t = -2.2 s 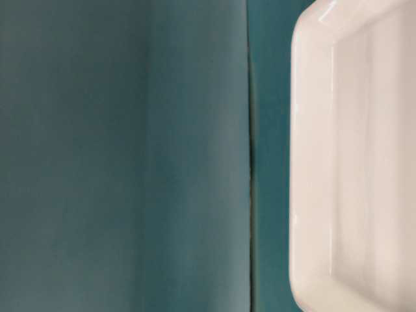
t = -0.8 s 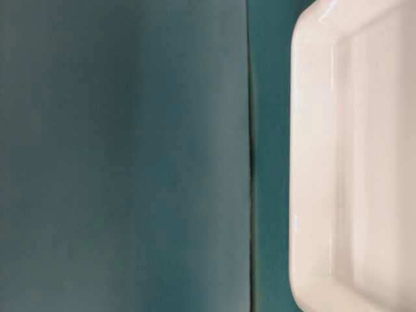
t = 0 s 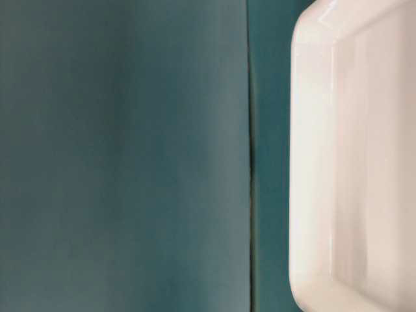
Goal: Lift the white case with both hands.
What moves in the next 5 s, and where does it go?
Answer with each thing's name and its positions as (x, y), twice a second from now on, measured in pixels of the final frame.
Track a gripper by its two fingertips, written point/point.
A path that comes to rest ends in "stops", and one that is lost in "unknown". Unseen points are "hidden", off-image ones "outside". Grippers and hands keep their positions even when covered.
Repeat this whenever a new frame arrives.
white plastic case: (369, 162) (369, 162) (369, 162) (369, 161) (368, 157) (320, 152) (170, 154) (44, 149) hidden hidden hidden
left gripper: outside outside outside (333, 306)/(327, 311) (345, 309)/(342, 311) outside outside outside outside outside outside
right gripper: outside outside (324, 16)/(321, 2) (343, 15)/(339, 1) (360, 6)/(357, 0) outside outside outside outside outside outside

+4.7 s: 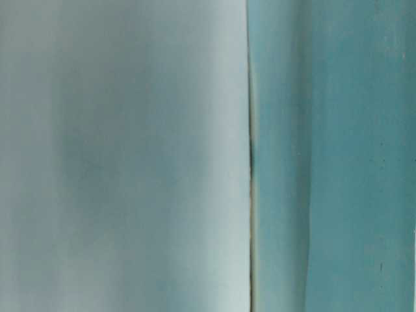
white plastic case: hidden hidden (5, 153) (129, 151) (255, 155) (329, 162) (352, 159) (358, 163) (365, 163) stops
left gripper: outside outside outside outside outside outside (351, 309)/(348, 311) outside outside (326, 285)/(312, 310) (250, 308)/(244, 311)
right gripper: outside outside outside outside outside (308, 8)/(305, 2) (334, 9)/(330, 2) (347, 13)/(343, 6) (353, 14)/(347, 4) (329, 10)/(323, 0) (238, 11)/(231, 1)

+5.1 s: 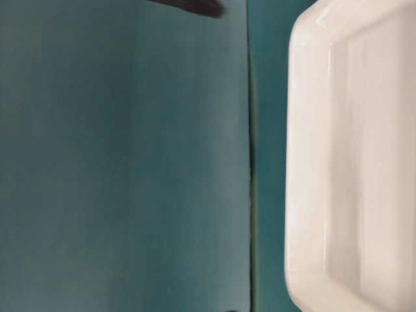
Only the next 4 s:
right gripper: (224, 12)/(216, 1) (161, 6)/(156, 0) outside outside outside outside outside outside outside

